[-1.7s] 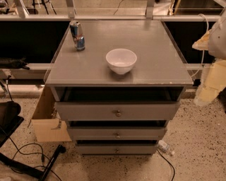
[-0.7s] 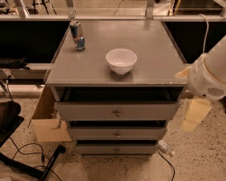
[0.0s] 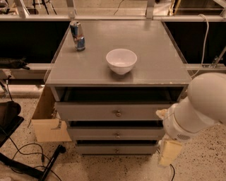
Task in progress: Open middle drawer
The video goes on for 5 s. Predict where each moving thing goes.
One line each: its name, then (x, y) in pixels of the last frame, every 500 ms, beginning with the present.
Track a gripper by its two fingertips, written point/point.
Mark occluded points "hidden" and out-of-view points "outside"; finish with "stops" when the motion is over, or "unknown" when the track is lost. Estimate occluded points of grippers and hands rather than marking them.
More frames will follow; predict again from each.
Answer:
robot gripper: (156, 113)/(161, 165) (148, 127)/(152, 176) (145, 132)/(149, 179) (145, 133)/(148, 179) (145, 135)/(149, 177) (143, 134)/(148, 173) (141, 132)/(147, 168) (140, 129)/(145, 163) (138, 127)/(142, 159) (137, 127)/(141, 156) (137, 127)/(139, 150)

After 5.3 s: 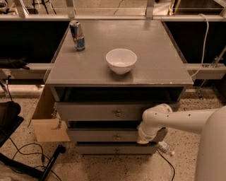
gray wooden drawer with round knob: (117, 131) (117, 134) (118, 139) (118, 141) (118, 141) (118, 144) (118, 148) stops
robot gripper: (138, 129)/(139, 142) (138, 133)/(139, 141) (138, 136)/(139, 142) (142, 141)/(143, 147) (144, 142)/(144, 149) (143, 137)/(145, 154) (144, 132)/(147, 165) (144, 139)/(149, 171) (144, 153)/(152, 180) (147, 159)/(154, 180) (149, 162)/(154, 180)

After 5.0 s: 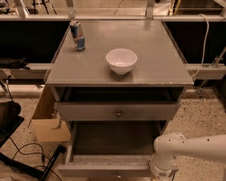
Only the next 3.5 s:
robot gripper: (149, 162)/(154, 180) (149, 162)/(152, 180) (149, 162)/(151, 177) (149, 162)/(151, 179) (149, 161)/(151, 180) (149, 159)/(156, 180) (151, 155)/(160, 180) (156, 147)/(165, 180)

